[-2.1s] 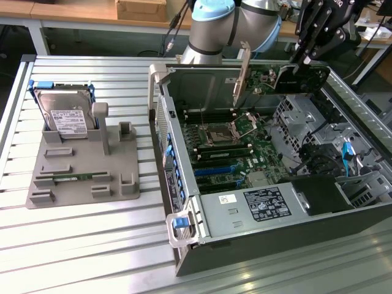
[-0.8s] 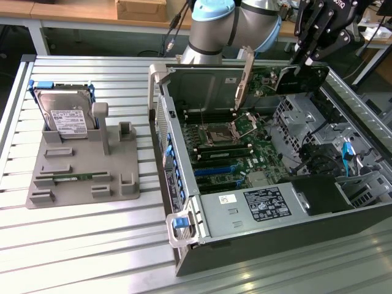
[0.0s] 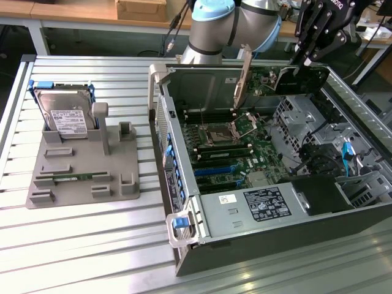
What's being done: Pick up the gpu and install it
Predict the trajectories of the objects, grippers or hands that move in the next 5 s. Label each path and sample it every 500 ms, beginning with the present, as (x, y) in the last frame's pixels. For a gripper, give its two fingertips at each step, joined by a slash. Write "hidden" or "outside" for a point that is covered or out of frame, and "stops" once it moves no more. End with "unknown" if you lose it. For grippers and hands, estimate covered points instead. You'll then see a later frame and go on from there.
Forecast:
green graphics card with black fan: (282, 80) (282, 80) (282, 80) (280, 82) (279, 85) (276, 91) (274, 98) (271, 107) (269, 109) (268, 112) (267, 115)
gripper: (295, 67)/(299, 73) (295, 67)/(299, 73) (295, 67)/(299, 74) (294, 69)/(298, 75) (292, 73)/(295, 79) (290, 80)/(293, 86) (287, 86)/(290, 92) (284, 95)/(288, 101) (282, 99)/(285, 105) (281, 102)/(284, 108) (280, 104)/(283, 111)

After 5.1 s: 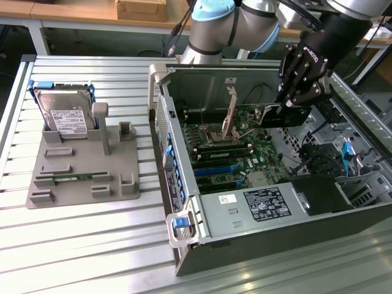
green graphics card with black fan: (266, 116) (264, 120) (262, 123) (259, 124) (255, 126) (252, 128) (248, 131) (244, 133) (240, 136) (238, 139) (237, 141)
gripper: (279, 105)/(282, 112) (276, 110)/(279, 117) (274, 113)/(277, 119) (272, 115)/(275, 121) (267, 116)/(270, 123) (264, 118)/(267, 125) (259, 121)/(262, 128) (255, 124)/(258, 130) (251, 128)/(253, 134) (249, 131)/(252, 137) (249, 132)/(251, 139)

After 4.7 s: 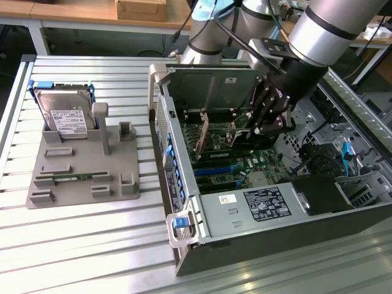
green graphics card with black fan: (238, 140) (237, 141) (236, 143) (235, 144) (234, 146) (232, 148) (230, 150) (227, 151) (224, 153) (221, 156) (218, 158)
gripper: (249, 131)/(252, 138) (249, 133)/(251, 139) (248, 135)/(250, 141) (247, 136)/(250, 143) (246, 138)/(249, 144) (243, 139)/(245, 146) (240, 141)/(242, 148) (238, 143)/(240, 149) (235, 146)/(237, 152) (232, 149)/(234, 156) (229, 151)/(231, 158)

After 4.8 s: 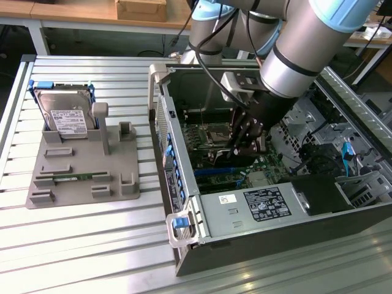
gripper: (230, 150)/(232, 157) (228, 153)/(230, 159) (226, 154)/(228, 160) stops

